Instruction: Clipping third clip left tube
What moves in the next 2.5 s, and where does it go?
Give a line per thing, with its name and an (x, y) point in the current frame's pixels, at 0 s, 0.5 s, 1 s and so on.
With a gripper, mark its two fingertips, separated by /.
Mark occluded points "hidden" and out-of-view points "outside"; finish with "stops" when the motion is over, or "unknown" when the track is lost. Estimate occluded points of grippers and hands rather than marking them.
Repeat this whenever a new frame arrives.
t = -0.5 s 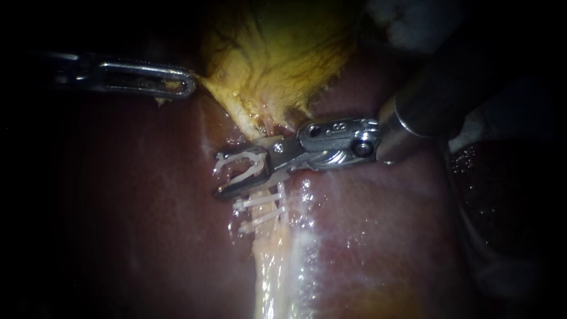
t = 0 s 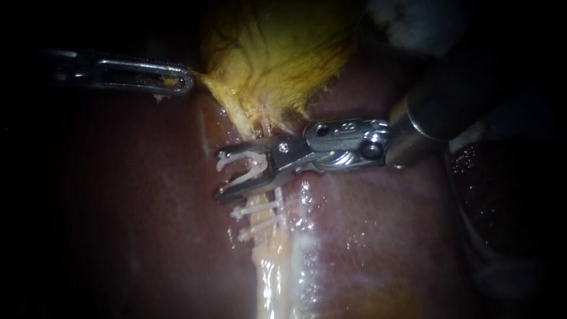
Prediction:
white surgical clip: (243, 166) (274, 177) (286, 182) (267, 179) (249, 176) (237, 175)
right gripper: (220, 154)/(218, 197) (245, 163)/(249, 211) (259, 169)/(263, 214) (240, 169)/(244, 206) (222, 169)/(226, 199) (211, 168)/(214, 194)

